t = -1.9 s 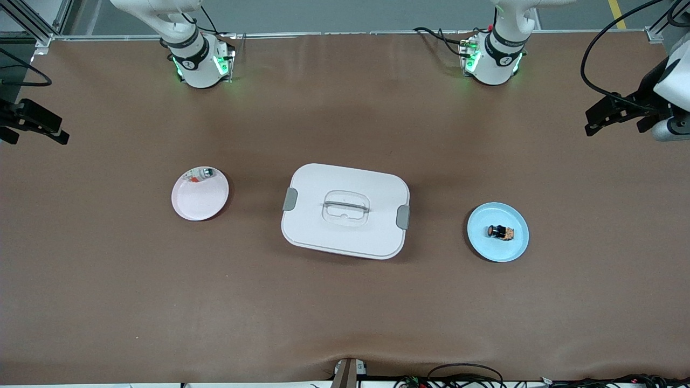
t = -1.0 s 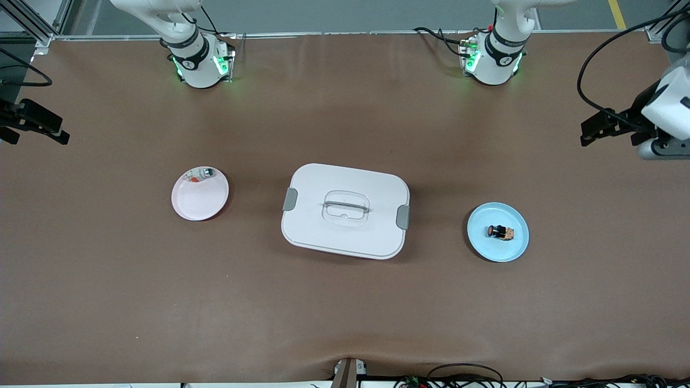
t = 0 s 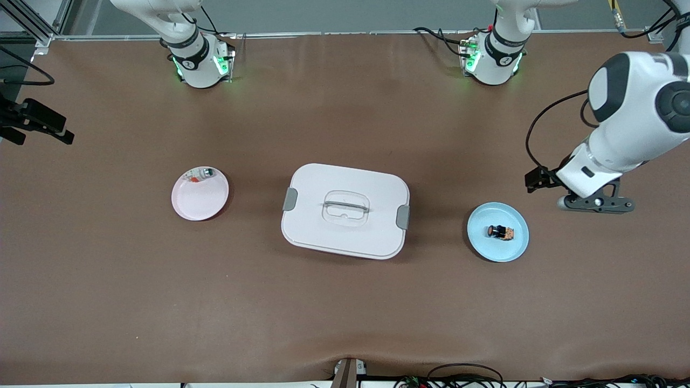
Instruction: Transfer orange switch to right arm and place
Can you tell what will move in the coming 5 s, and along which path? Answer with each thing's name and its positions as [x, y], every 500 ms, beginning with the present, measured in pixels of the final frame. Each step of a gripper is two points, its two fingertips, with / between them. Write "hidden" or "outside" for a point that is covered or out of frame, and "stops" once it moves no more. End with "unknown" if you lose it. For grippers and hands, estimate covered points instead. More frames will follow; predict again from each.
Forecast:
orange and black switch: [500, 232] [500, 232] [500, 232] [500, 232] [500, 232] [500, 232] [500, 232] [500, 232] [504, 230] [505, 224] [487, 214]
robot's left gripper: [530, 190]/[567, 192] [511, 205]/[545, 208] [501, 216]/[533, 219] [494, 224]/[524, 227] [492, 231]/[521, 233] [489, 231]/[518, 234] [489, 230]/[517, 233] [490, 233]/[512, 235] [494, 236]/[515, 238] [503, 225]/[527, 228] [483, 216]/[508, 215]

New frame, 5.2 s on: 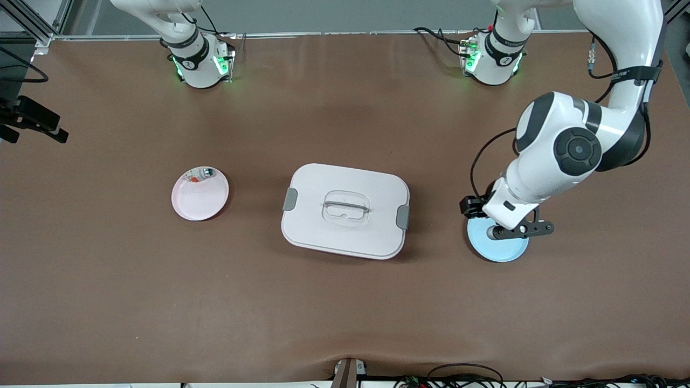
orange and black switch: [474, 210] [419, 196] [345, 178] [301, 159] [289, 152] stops
robot's left gripper: [468, 213]/[493, 210] [405, 198]/[428, 188] [341, 181]/[361, 165] [297, 166]/[310, 146] [285, 162]/[293, 140] [283, 161]/[291, 138] [284, 162]/[291, 139] [285, 165]/[293, 142] stops
robot's right gripper: [18, 139]/[64, 139] [28, 137]/[72, 138] [54, 135]/[92, 133] [102, 147]/[128, 143] [162, 142]/[178, 137] [213, 143]/[229, 136] [250, 147]/[265, 140] [267, 152]/[282, 147] [287, 149]/[303, 143] [297, 151]/[306, 148] [300, 151]/[306, 149]

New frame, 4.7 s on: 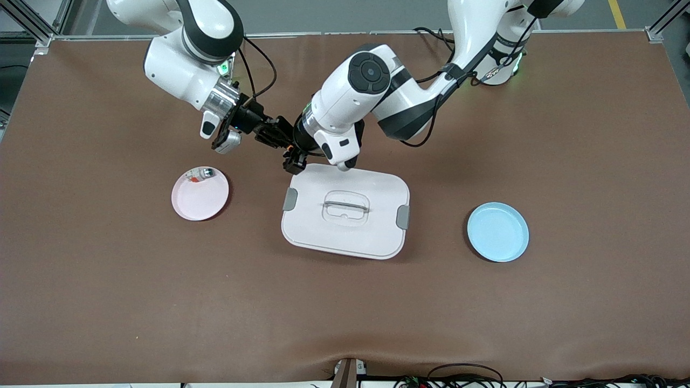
orange and black switch: [289, 149] [290, 150] [286, 159] [282, 168] [265, 175] [231, 177] [207, 179] [206, 179] [205, 183] [204, 188] [205, 193]
robot's left gripper: [287, 167]/[294, 144] [288, 171]/[296, 143] [310, 184]/[319, 151] [369, 193]/[387, 162] [454, 204]/[485, 183] [530, 206]/[570, 193] [581, 187]/[627, 178] [588, 163]/[637, 156] [586, 148]/[634, 143] [586, 144]/[634, 141] [585, 138]/[632, 135]
robot's right gripper: [300, 151]/[306, 149] [300, 151]/[306, 149] [300, 157]/[307, 153] [296, 164]/[304, 157] [265, 174]/[273, 167] [214, 181]/[221, 172] [195, 185]/[199, 175] [197, 186]/[200, 177] [196, 189]/[198, 180] [195, 196]/[197, 187] [196, 199]/[198, 190]

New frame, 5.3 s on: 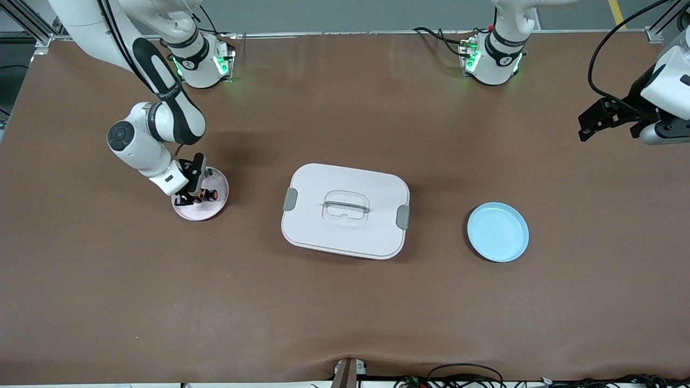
robot's right gripper: [197, 202]/[199, 193] [194, 212]/[199, 191] [186, 215]/[193, 188] [167, 214]/[183, 187] [104, 207]/[128, 180] [50, 193]/[88, 171] [31, 167]/[73, 160] [24, 160]/[67, 154] [1, 153]/[45, 142] [0, 151]/[47, 140] [13, 143]/[60, 131]

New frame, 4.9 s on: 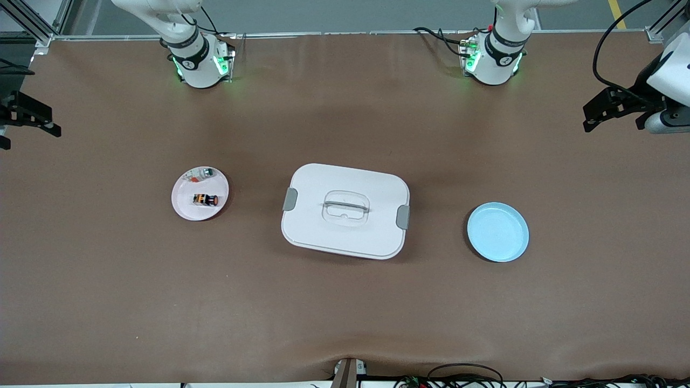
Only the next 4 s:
robot's right gripper: [11, 145]/[58, 133] [22, 136]/[69, 128] [20, 135]/[67, 127] [20, 131]/[65, 123] stops

